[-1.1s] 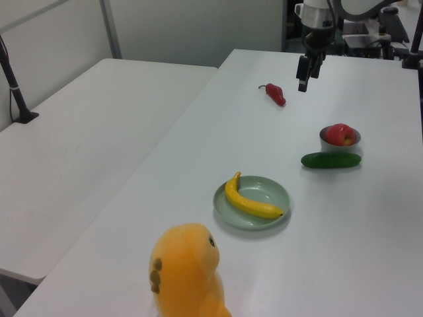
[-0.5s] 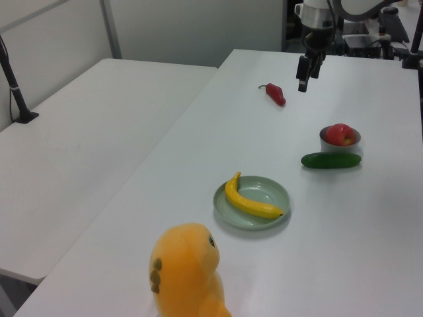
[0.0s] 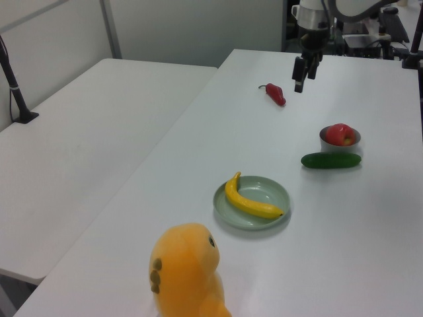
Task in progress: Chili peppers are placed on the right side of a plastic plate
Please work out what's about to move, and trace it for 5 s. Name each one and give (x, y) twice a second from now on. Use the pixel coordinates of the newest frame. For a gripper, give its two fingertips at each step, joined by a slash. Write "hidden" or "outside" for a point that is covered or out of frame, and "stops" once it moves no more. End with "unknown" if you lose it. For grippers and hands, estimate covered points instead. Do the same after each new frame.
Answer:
red chili pepper: (276, 94) (276, 94) (276, 94) (276, 94) (276, 94) (276, 94) (276, 94) (276, 94) (274, 85) (267, 86) (259, 92)
gripper: (311, 80)/(300, 93) (306, 77)/(291, 88) (303, 67)/(282, 72) (299, 73)/(276, 74) (286, 85)/(264, 85) (285, 90)/(263, 91) (286, 96)/(268, 98) (282, 98)/(274, 99) (280, 90)/(272, 91) (269, 81)/(261, 82) (265, 97)/(258, 100)

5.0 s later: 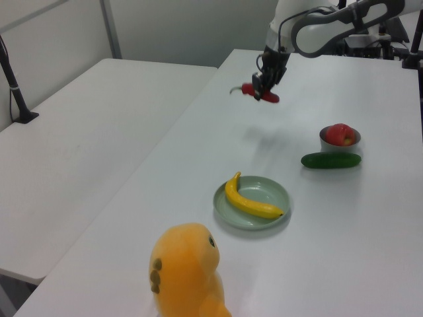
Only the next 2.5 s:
red chili pepper: (259, 92) (267, 132) (268, 161) (267, 166) stops
gripper: (265, 98)/(258, 101) (273, 137)/(268, 142) (277, 152)/(270, 161) (279, 143)/(269, 159) (296, 105)/(284, 121) (310, 76)/(298, 91)

